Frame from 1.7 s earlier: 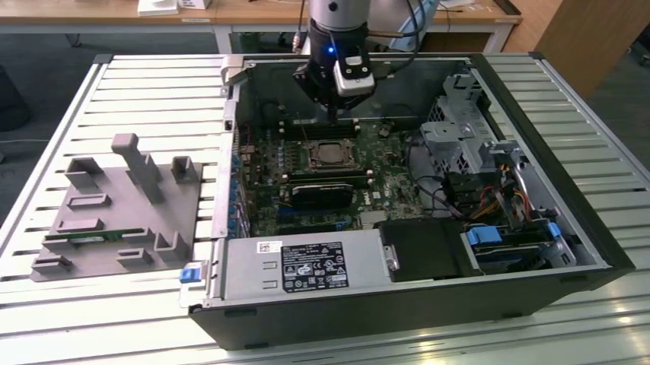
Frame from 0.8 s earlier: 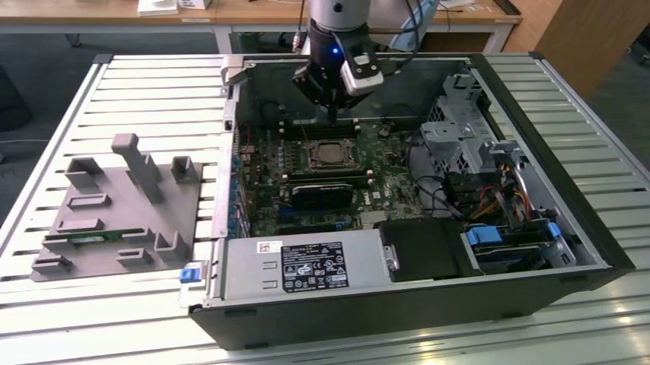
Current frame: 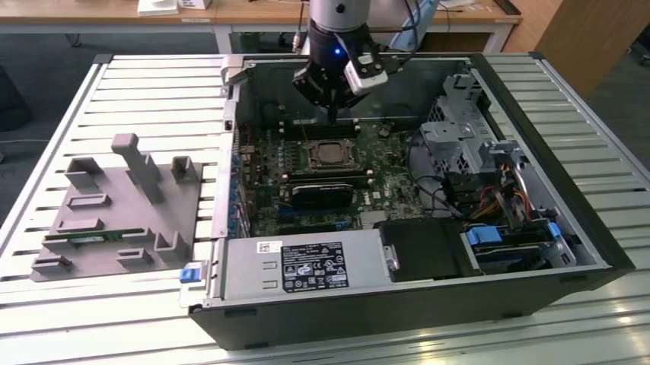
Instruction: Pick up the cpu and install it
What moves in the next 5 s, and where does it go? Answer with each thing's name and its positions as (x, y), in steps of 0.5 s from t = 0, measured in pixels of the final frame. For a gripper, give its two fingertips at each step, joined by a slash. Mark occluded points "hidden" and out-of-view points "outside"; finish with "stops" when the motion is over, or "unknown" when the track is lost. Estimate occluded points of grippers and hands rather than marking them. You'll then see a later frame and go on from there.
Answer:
gripper: (332, 136)/(331, 136) (331, 136)/(331, 136) (331, 137)/(330, 137) (326, 137)/(326, 137) (322, 138)/(321, 138) (321, 138)/(320, 138) (320, 138)/(320, 138) (319, 138)/(319, 138) (317, 139)/(316, 139) stops

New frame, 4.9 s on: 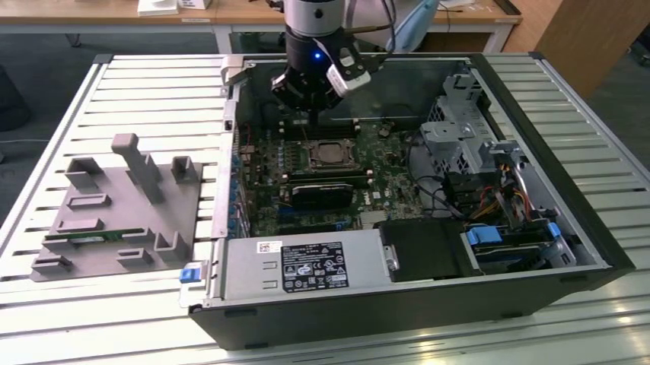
gripper: (313, 139)/(313, 139) (309, 140)/(309, 140) (308, 142)/(308, 142) (304, 143)/(303, 143) (298, 144)/(298, 144) (296, 141)/(295, 141) (294, 137)/(293, 137) (294, 136)/(293, 136) (295, 136)/(295, 136) (297, 135)/(296, 136) (301, 135)/(300, 135)

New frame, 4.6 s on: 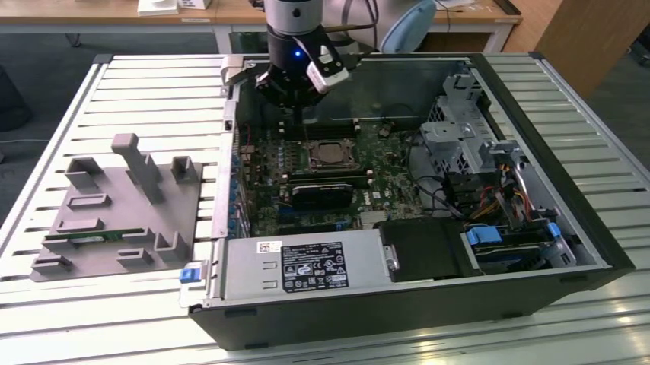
metal CPU socket lever: (306, 132) (307, 131) (309, 131) (311, 131) (325, 133) stops
gripper: (297, 135)/(297, 135) (301, 135)/(301, 135) (305, 135)/(305, 135) (308, 135)/(308, 135) (310, 135)/(310, 135) (311, 134)/(310, 134) (310, 132)/(310, 132) (312, 132)/(312, 132) (317, 132)/(317, 132) stops

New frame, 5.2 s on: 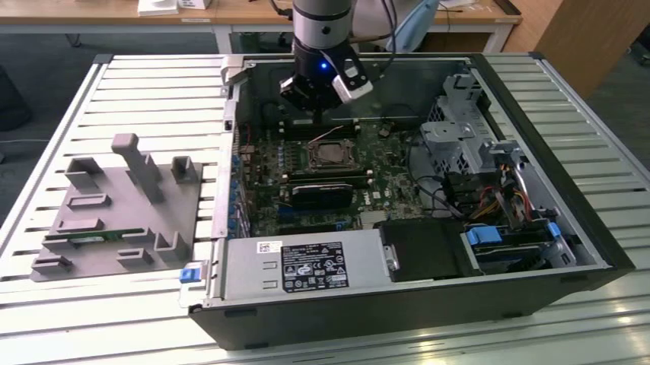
gripper: (317, 135)/(317, 135) (317, 136)/(316, 136) (318, 138)/(318, 138) (322, 138)/(321, 138) (324, 138)/(324, 138) (329, 138)/(328, 138) (332, 138)/(332, 138) (334, 140)/(333, 140) (335, 142)/(335, 142) stops

